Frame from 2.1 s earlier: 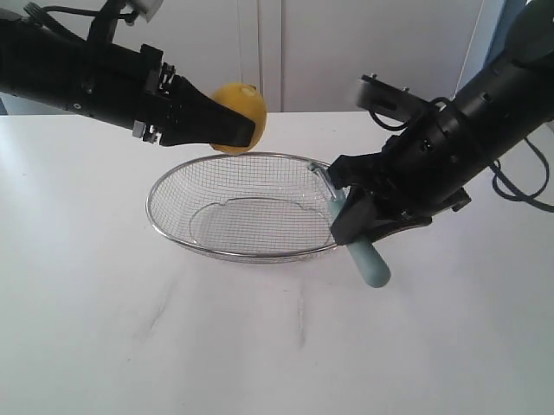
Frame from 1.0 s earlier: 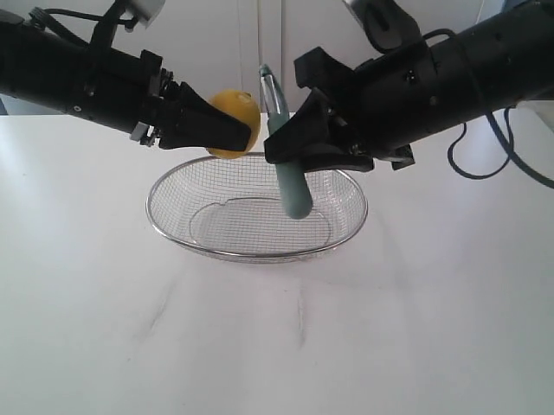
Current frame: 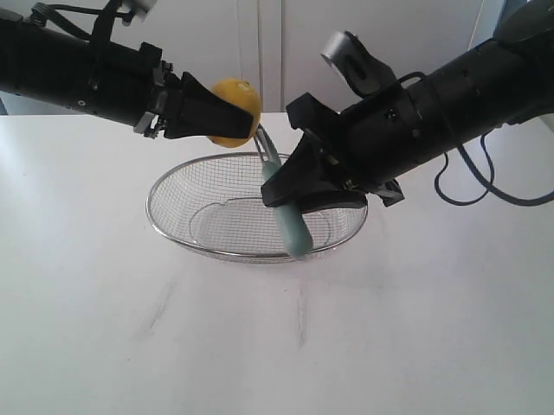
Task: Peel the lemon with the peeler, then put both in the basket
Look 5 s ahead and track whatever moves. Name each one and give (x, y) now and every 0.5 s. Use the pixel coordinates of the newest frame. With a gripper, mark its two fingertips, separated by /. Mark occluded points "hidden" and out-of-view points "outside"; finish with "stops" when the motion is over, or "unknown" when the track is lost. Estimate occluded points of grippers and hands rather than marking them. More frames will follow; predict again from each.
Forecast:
teal peeler: (282, 188) (283, 161) (288, 144) (288, 167) (288, 179) (288, 162) (294, 142) (297, 165) (287, 179) (290, 137) (312, 131)
robot's right gripper: (262, 198)/(279, 208) (264, 159)/(281, 170) (269, 154)/(287, 164) (268, 187)/(286, 196) (267, 193)/(284, 202) (268, 167)/(285, 177) (273, 150)/(291, 159) (278, 181)/(296, 189) (261, 186)/(278, 197) (266, 146)/(284, 157) (279, 129)/(298, 138)

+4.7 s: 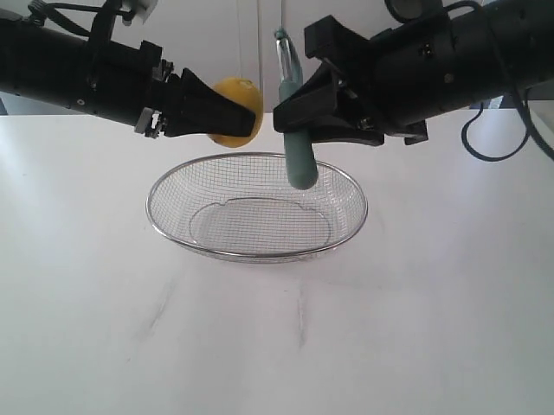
teal peeler: (295, 111) (323, 145) (341, 158) (339, 151) (323, 159) (299, 174) (290, 189) (284, 203) (275, 210) stops
robot's left gripper: (237, 127)/(258, 122) (234, 133)/(255, 131) (233, 136)/(253, 135) (233, 136)/(253, 135) (233, 136)/(253, 135) (233, 136)/(253, 135) (233, 136)/(253, 135) (233, 136)/(253, 135) (230, 131)/(252, 131) stops
robot's right gripper: (272, 121)/(290, 133) (306, 142)/(325, 146) (333, 180)/(351, 178) (329, 169)/(345, 164) (322, 177)/(336, 171) (296, 189)/(309, 183) (286, 205)/(296, 195) (288, 221)/(296, 210) (281, 225)/(300, 202) (280, 220)/(301, 194) (283, 211)/(303, 185)

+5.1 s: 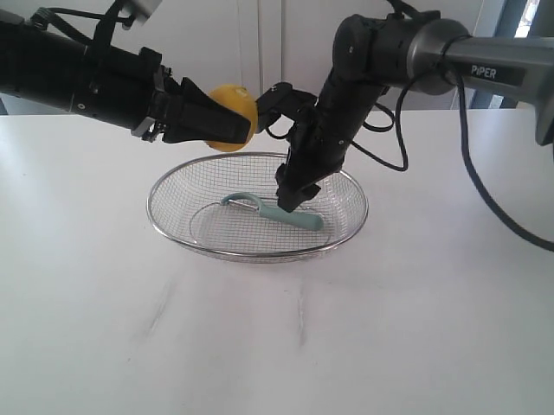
yellow lemon: (229, 118) (229, 118) (229, 118) (229, 118) (229, 118) (229, 118) (227, 116) (198, 122) (189, 140) (200, 169) (208, 189)
robot's left gripper: (230, 131)/(252, 130) (230, 131)/(252, 130) (230, 131)/(252, 130) (230, 131)/(252, 130) (230, 131)/(252, 130) (230, 131)/(252, 130) (228, 130)/(252, 127) (195, 142)/(227, 139) (168, 140)/(206, 153) (189, 170)/(225, 183) (197, 194)/(231, 207)
robot's right gripper: (284, 209)/(304, 184) (299, 204)/(299, 204) (323, 190)/(323, 190) (352, 179)/(352, 179) (411, 164)/(411, 164) (453, 156)/(453, 156) (453, 156)/(454, 156) (452, 153)/(452, 153) (451, 150)/(451, 150) (450, 149)/(450, 149) (449, 145)/(449, 145)

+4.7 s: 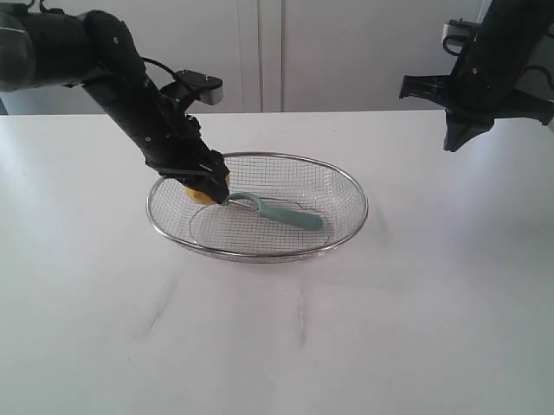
yellow lemon: (206, 182) (210, 194) (214, 205) (221, 213) stops
robot's left gripper: (194, 184)/(230, 196) (197, 199)/(232, 212) (205, 209)/(239, 219) (201, 206)/(246, 219) (200, 192)/(246, 204) (198, 163)/(237, 173) (195, 168)/(198, 169) (142, 172)/(144, 173) (96, 182)/(99, 182) (96, 182)/(99, 182) (91, 173)/(94, 173)
robot's right gripper: (450, 149)/(450, 149) (447, 141)/(447, 141) (446, 139)/(446, 139) (446, 139)/(446, 139) (446, 138)/(446, 138) (445, 135)/(445, 135) (445, 135)/(445, 135) (453, 156)/(453, 156) stops

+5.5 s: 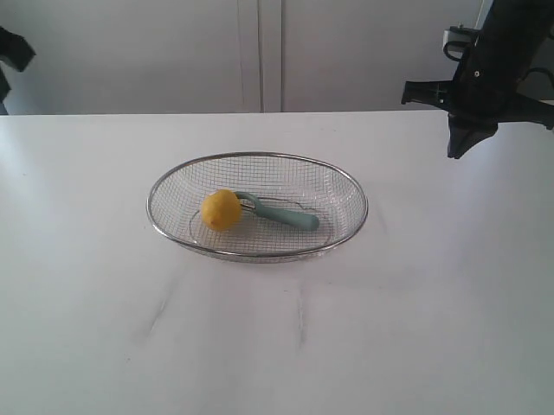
robot's right gripper: (454, 157)/(454, 157) (454, 157)/(454, 157) (454, 157)/(454, 157) (454, 157)/(454, 157) (454, 157)/(454, 157) (454, 157)/(454, 157) (454, 157)/(454, 157) (454, 157)/(454, 157) (454, 157)/(454, 157) (496, 114)/(496, 114) (552, 148)/(552, 148)

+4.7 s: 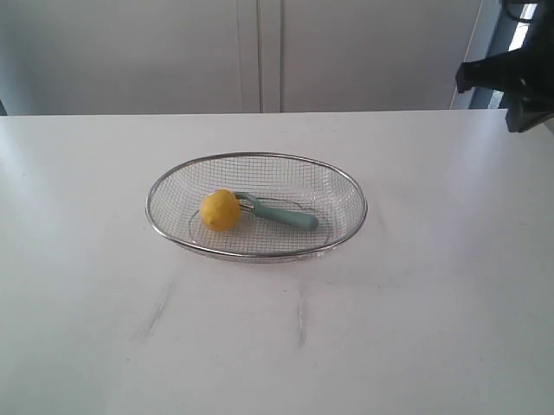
robot's right gripper: (514, 125)/(514, 125) outside outside outside outside outside outside outside outside outside outside

